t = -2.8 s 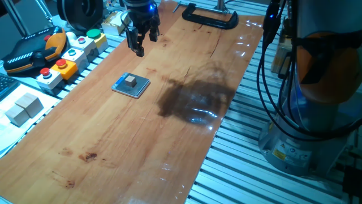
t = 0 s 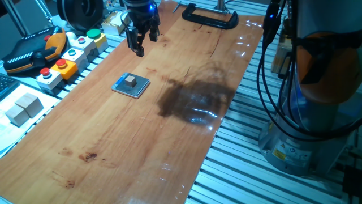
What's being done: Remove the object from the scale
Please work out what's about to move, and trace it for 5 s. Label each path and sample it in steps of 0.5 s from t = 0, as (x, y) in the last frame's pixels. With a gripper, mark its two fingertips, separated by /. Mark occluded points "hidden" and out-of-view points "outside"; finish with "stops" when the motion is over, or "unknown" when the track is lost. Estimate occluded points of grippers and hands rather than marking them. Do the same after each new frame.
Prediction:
black two-finger gripper: (141, 56)/(154, 40) (144, 55)/(152, 45) (146, 54)/(150, 49) (144, 57)/(147, 54) (143, 61)/(145, 57) (140, 66)/(143, 63) (138, 68)/(141, 64) (138, 69)/(140, 66) stops

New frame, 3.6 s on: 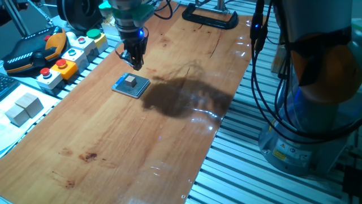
black two-finger gripper: (137, 70)/(140, 66) (137, 70)/(140, 67) (137, 71)/(139, 68) (136, 71)/(139, 68) (136, 71)/(139, 68) (133, 73)/(139, 66) (129, 76)/(140, 65) (126, 80)/(138, 67) (126, 82)/(137, 70) (126, 83)/(137, 72) (126, 84)/(137, 73)

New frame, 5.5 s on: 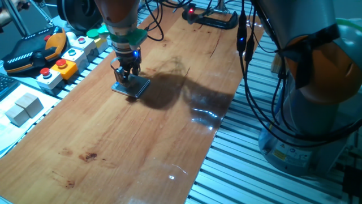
small wooden cube: (131, 81) (131, 81) (131, 80) (131, 79) (140, 69) (143, 67) (145, 66) (148, 67) stops
black two-finger gripper: (126, 85)/(136, 74) (127, 85)/(135, 76) (128, 83)/(135, 76) (130, 81)/(134, 76) (138, 72)/(142, 67) (141, 71)/(145, 65) (144, 69)/(148, 64) (145, 70)/(150, 65) (146, 72)/(150, 67) (145, 72)/(150, 66) (143, 70)/(150, 61)

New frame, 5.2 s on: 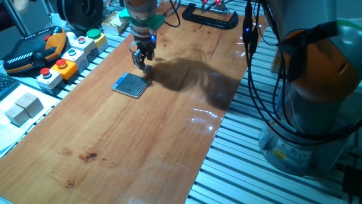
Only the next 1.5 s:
black two-finger gripper: (142, 69)/(150, 60) (138, 65)/(142, 60) (137, 62)/(139, 59) (138, 61)/(140, 58)

